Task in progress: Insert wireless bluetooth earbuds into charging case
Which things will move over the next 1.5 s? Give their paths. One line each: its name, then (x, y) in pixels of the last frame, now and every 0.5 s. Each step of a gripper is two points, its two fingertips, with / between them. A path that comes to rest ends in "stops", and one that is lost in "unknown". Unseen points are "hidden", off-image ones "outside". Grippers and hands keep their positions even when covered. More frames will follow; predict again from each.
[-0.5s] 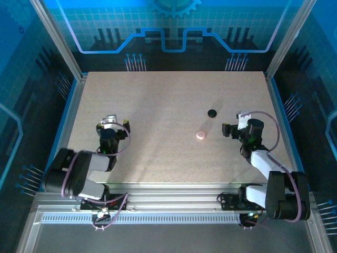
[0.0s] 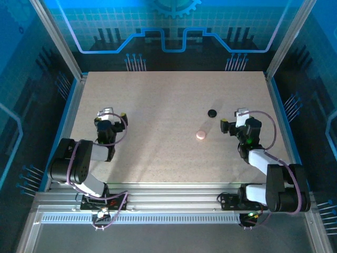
robot's right gripper: (226, 119)/(244, 118) (217, 121)/(235, 119) (217, 118)/(235, 116) (217, 118)/(234, 116)

